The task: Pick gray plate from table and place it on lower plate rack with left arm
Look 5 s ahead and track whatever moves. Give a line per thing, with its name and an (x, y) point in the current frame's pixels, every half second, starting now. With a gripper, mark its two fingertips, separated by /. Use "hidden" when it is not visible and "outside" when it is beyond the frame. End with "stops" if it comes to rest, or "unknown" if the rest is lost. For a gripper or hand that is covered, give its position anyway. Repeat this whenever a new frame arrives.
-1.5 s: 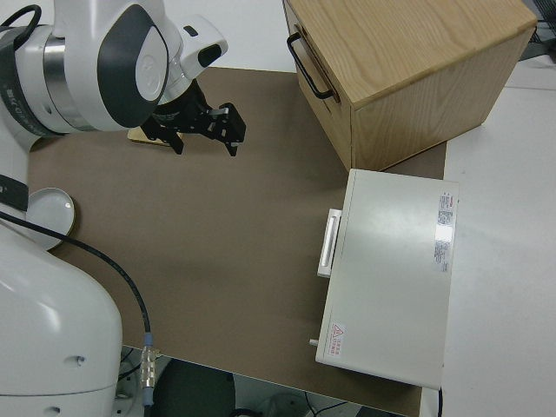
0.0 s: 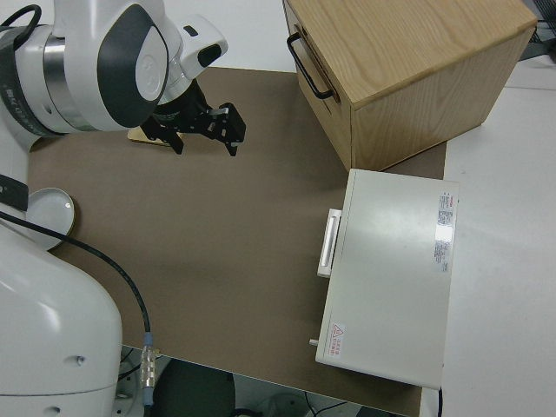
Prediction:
gray round plate: (43, 220) (43, 220) (43, 220) (43, 220) (42, 219) (42, 217) (42, 214) (42, 210) (32, 202) (14, 189) (3, 181)
left gripper: outside outside outside (31, 220)/(6, 231) (34, 219)/(14, 227) (35, 217)/(20, 223) (29, 215)/(18, 219) (23, 212)/(17, 216) outside outside outside

